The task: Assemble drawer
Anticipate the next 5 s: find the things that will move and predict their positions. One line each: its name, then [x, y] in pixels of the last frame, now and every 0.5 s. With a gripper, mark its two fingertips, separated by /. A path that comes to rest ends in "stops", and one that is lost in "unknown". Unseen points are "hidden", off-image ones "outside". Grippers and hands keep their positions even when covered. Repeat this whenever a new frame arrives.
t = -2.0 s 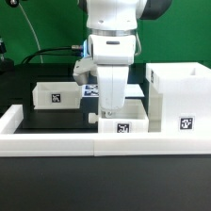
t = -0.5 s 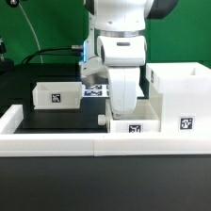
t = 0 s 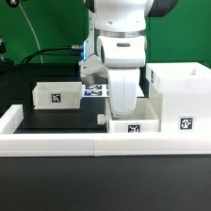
white drawer with knob: [131, 121] [131, 121] [132, 121] [134, 121] [137, 121] [139, 122] stops
gripper: [116, 115]/[116, 114] [117, 116]/[117, 115] [117, 118]/[117, 117] [121, 118]/[120, 117] [123, 118]/[123, 117] [127, 118]/[127, 117] [128, 116]/[127, 108] [124, 96]/[123, 87] [89, 99]/[89, 90] [82, 119]/[82, 106] [100, 126]/[100, 112]

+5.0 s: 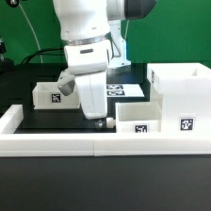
white drawer with knob: [139, 123] [148, 123] [158, 122] [170, 122] [174, 122] stops
gripper: [100, 126]/[100, 112] [111, 126]/[112, 112] [119, 126]/[120, 112] [133, 126]/[134, 111] [137, 127]/[139, 111] [104, 118]/[111, 104] [68, 94]/[80, 84] [63, 93]/[81, 83] [53, 89]/[80, 83] [57, 86]/[85, 83] [57, 87]/[85, 83]

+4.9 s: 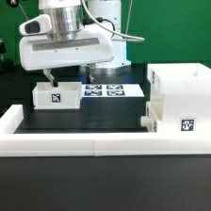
white drawer with knob: [57, 95] [57, 95] [57, 95] [57, 95] [58, 95] [59, 95] [63, 89] [79, 82] [87, 85] [92, 86] [104, 90]
gripper: [57, 86]/[85, 83] [66, 89]/[93, 87] [65, 98]/[91, 95] [68, 98]/[90, 96] [78, 97]/[80, 96] [78, 97]/[80, 96] [79, 86]/[81, 85] [99, 81]/[101, 81] [107, 84]/[109, 84] [107, 84]/[109, 84] [110, 90]/[111, 89]

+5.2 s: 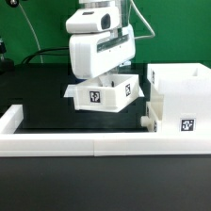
white drawer with knob: [107, 92] [114, 92] [116, 93] [119, 95] [123, 97] [124, 97] [124, 97] [126, 99] [128, 100] [130, 102] [130, 102]
gripper: [110, 90]/[111, 89] [107, 90]/[108, 90] [107, 91]/[107, 90] [110, 94]/[110, 94] [110, 95]/[110, 94] [111, 94]/[111, 93] [111, 95]/[111, 94] [113, 95]/[113, 95] [113, 96]/[113, 96] [117, 99]/[117, 99] [117, 99]/[117, 98]

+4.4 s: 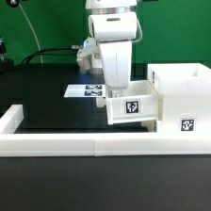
white drawer with knob: [130, 102] [130, 102] [131, 102] [131, 102] [136, 102] [139, 101] stops
gripper: [116, 99]/[116, 98] [117, 99]/[117, 98] [118, 99]/[118, 98] [118, 99]/[118, 98] [122, 99]/[122, 98] [125, 98]/[124, 98] [126, 99]/[125, 97] [130, 93]/[127, 84] [113, 79]/[111, 72] [88, 87]/[88, 79] [92, 104]/[92, 93]

